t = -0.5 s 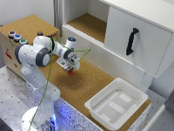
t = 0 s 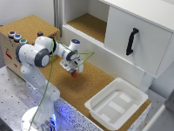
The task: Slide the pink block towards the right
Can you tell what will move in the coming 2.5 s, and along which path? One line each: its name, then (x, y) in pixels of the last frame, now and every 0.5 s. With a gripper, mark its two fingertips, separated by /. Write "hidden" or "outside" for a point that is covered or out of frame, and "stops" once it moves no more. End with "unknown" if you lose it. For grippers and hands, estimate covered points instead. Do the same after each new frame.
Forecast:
pink block: (74, 74) (77, 76) (79, 78) (82, 81) (85, 83) (86, 85)
gripper: (73, 70)/(73, 70) (76, 72)/(76, 72) (79, 74)/(79, 74) (82, 76)/(82, 76) (86, 79)/(85, 79) (87, 79)/(87, 79)

